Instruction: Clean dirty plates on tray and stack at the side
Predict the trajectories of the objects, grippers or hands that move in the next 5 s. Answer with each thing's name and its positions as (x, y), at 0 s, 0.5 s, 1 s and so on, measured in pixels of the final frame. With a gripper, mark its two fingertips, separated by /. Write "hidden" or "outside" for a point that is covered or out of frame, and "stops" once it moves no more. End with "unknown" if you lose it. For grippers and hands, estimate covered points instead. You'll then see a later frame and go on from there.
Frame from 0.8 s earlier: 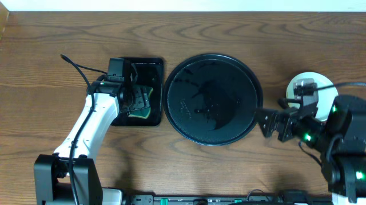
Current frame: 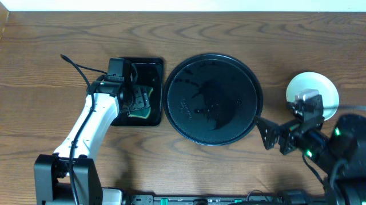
robot's left gripper: (123, 105)/(145, 101) (123, 105)/(145, 101) (123, 105)/(145, 101) (123, 105)/(145, 101) (123, 105)/(145, 101) (115, 99)/(140, 96) (95, 105)/(122, 102) (100, 113)/(126, 111) (106, 115)/(130, 114) stops
robot's right gripper: (255, 117)/(285, 103) (255, 128)/(287, 112) (251, 124)/(281, 111) (248, 126)/(277, 113) stops

